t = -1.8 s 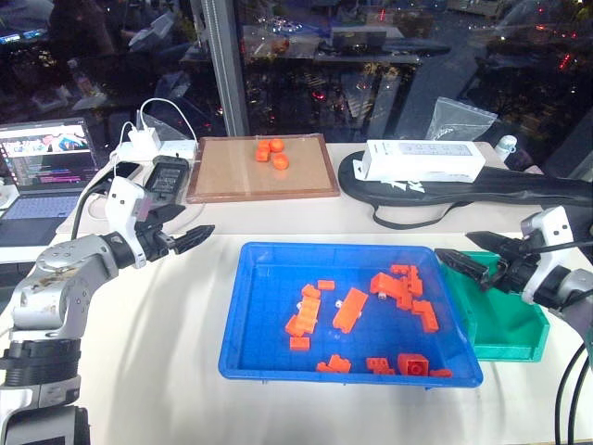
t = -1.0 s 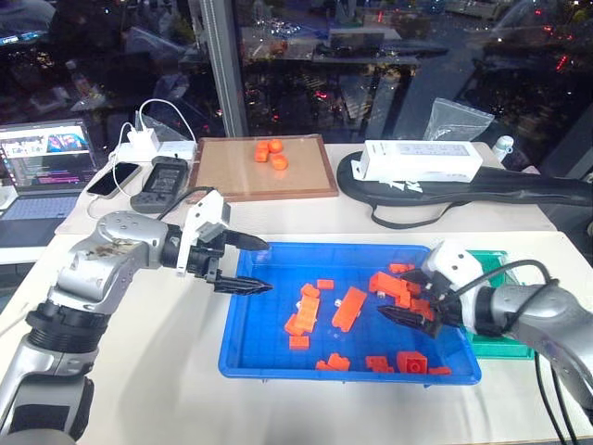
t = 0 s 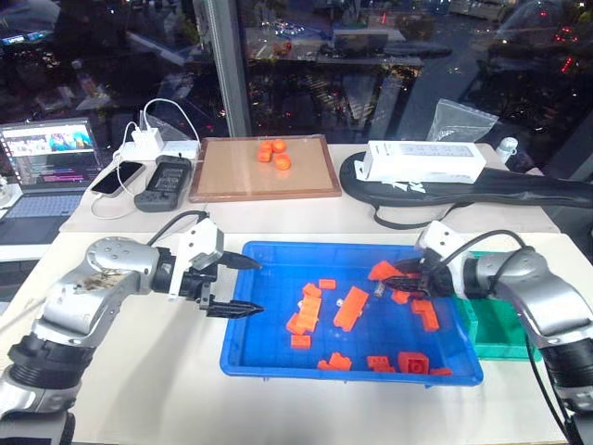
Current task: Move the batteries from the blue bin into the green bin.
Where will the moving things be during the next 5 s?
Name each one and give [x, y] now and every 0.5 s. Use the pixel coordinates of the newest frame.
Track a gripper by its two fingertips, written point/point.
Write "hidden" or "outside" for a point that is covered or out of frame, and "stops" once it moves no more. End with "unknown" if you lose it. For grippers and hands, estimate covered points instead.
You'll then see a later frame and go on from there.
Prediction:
silver battery: [380, 288] [382, 286] [380, 286] [381, 284] [430, 266] [483, 292] [488, 320] [492, 324] [492, 324] hidden hidden
stepped orange block: [391, 281] [404, 340] [389, 331] stops
left gripper: [261, 266]/[265, 309] [278, 263]/[278, 306] [280, 257]/[281, 299] [271, 254]/[275, 295] [277, 250]/[282, 292] [292, 248]/[295, 290] [293, 248]/[296, 290] [290, 255]/[292, 297] [288, 255]/[291, 297] [277, 256]/[282, 297] [274, 254]/[279, 295]
right gripper: [393, 265]/[382, 281] [403, 325]/[397, 346] [407, 253]/[386, 283] [388, 266]/[373, 289] [428, 254]/[414, 276] [491, 268]/[471, 291] [474, 235]/[449, 267] [362, 276]/[343, 306] [350, 271]/[346, 315] [340, 283]/[353, 322] [347, 282]/[364, 318]

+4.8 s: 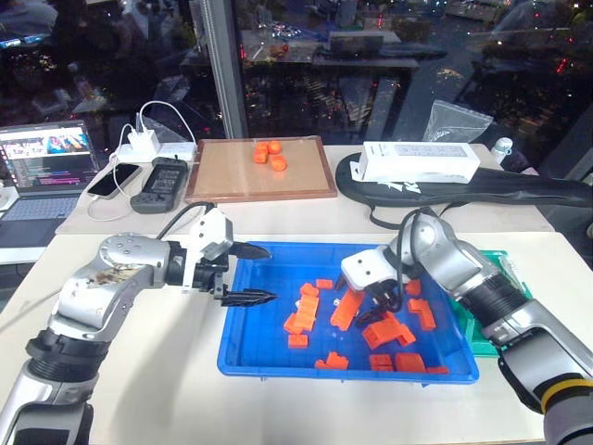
silver battery: [345, 310] [345, 310] [345, 310] [345, 310] [345, 310] [369, 278] [483, 269] hidden hidden hidden hidden
long orange block: [349, 309] [369, 299] [385, 290] [385, 291] [386, 291] [386, 291] [385, 291] [382, 289] [384, 290] stops
flat orange brick: [308, 313] [308, 313] [308, 313] [308, 313] [308, 313] [308, 313] [307, 313] [303, 312] [306, 311] [309, 311] [351, 290]
left gripper: [271, 255]/[277, 296] [277, 252]/[281, 294] [282, 250]/[284, 292] [281, 251]/[284, 293] [280, 253]/[283, 294] [287, 249]/[289, 291] [305, 234]/[308, 276] [294, 236]/[296, 277] [284, 242]/[289, 283] [275, 248]/[282, 288] [276, 247]/[282, 289]
right gripper: [335, 287]/[355, 325] [365, 275]/[378, 307] [388, 259]/[397, 295] [370, 278]/[373, 303] [351, 297]/[349, 311] [367, 273]/[364, 282] [484, 261]/[476, 273] [435, 224]/[410, 258] [372, 257]/[355, 290] [309, 289]/[299, 323] [348, 269]/[337, 301]

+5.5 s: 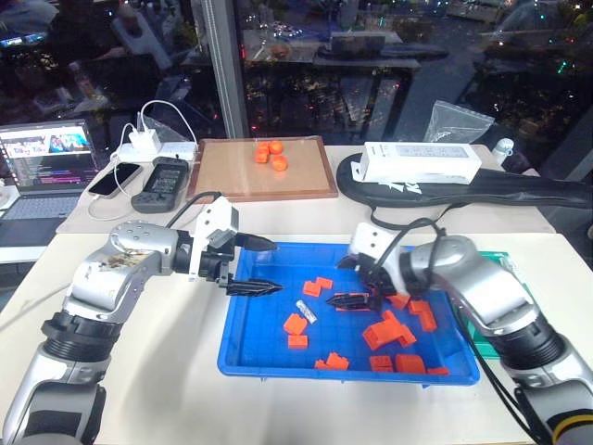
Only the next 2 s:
silver battery: [306, 311] [304, 309] [315, 290] [475, 267] [476, 301]
left gripper: [277, 247]/[283, 287] [275, 247]/[280, 288] [275, 248]/[281, 288] [305, 226]/[310, 269] [293, 210]/[303, 250]
right gripper: [336, 265]/[325, 301] [312, 298]/[306, 317] [324, 286]/[320, 296] [487, 269]/[482, 277] [511, 251]/[482, 277]

